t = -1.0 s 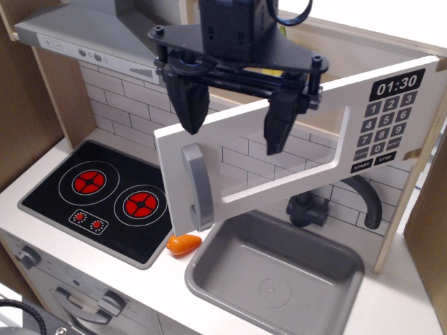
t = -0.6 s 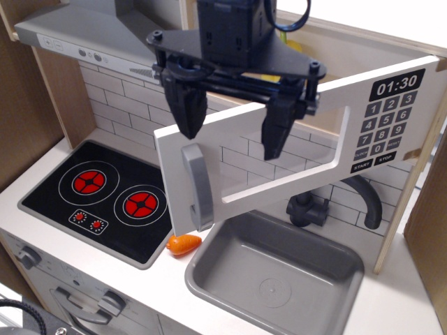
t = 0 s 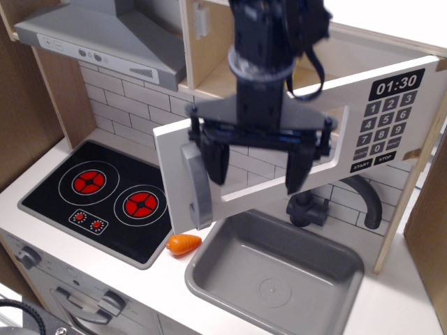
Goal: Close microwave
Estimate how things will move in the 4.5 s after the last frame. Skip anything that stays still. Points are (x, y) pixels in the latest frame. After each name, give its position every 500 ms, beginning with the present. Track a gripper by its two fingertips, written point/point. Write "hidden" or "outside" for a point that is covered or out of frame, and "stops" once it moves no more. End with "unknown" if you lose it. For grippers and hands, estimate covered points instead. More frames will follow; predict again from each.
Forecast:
white microwave door: (301, 143) (298, 134) (295, 123) (296, 109) (298, 98) (301, 90) (305, 83) (309, 78) stops
black robot gripper: (219, 184)/(293, 193) (232, 197)/(299, 205) (228, 181)/(288, 192) (223, 150)/(277, 168) (222, 126)/(272, 146) (227, 111)/(275, 129) (233, 96)/(281, 113) (238, 89)/(286, 105) (236, 93)/(284, 108) (221, 112)/(271, 131)

